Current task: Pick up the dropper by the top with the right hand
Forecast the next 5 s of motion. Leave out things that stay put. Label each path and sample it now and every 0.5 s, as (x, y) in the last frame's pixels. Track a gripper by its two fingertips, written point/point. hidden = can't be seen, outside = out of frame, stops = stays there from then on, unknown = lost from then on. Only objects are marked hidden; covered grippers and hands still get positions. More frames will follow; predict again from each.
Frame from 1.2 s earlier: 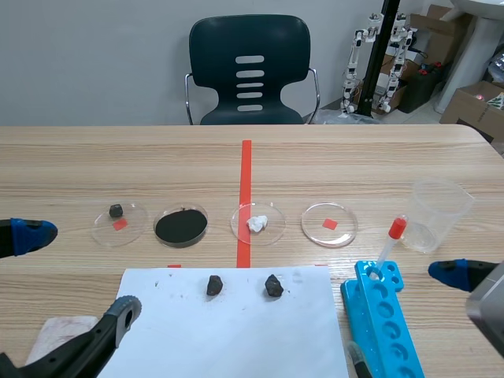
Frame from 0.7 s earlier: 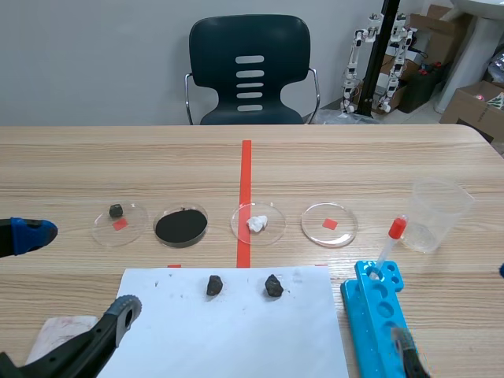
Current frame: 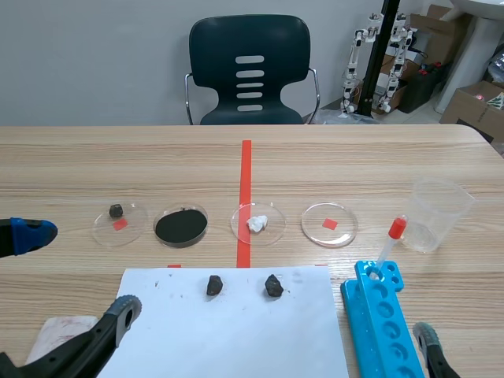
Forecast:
clear plastic dropper with red bulb: (387, 249) (387, 249) (387, 249) (387, 249) (387, 249) (387, 249) (388, 249) (389, 249) (390, 247) (391, 246) (398, 232)
right gripper: (502, 269)/(421, 325) (490, 244)/(410, 293) (477, 219)/(400, 262) (446, 205)/(375, 247) (422, 202)/(361, 240) (413, 210)/(370, 238) (405, 218)/(378, 235) (398, 226)/(387, 231) (399, 224)/(390, 228) (400, 223)/(392, 225) (407, 208)/(399, 212)

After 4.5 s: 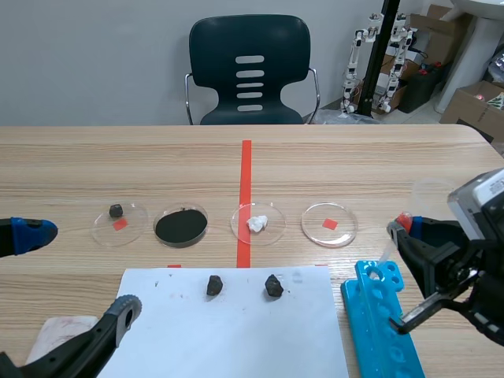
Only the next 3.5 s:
clear plastic dropper with red bulb: (391, 246) (398, 232) (406, 219) (413, 209) stops
right gripper: (400, 223)/(392, 225) (407, 208)/(399, 212) (414, 193)/(405, 199) (420, 181)/(410, 188) stops

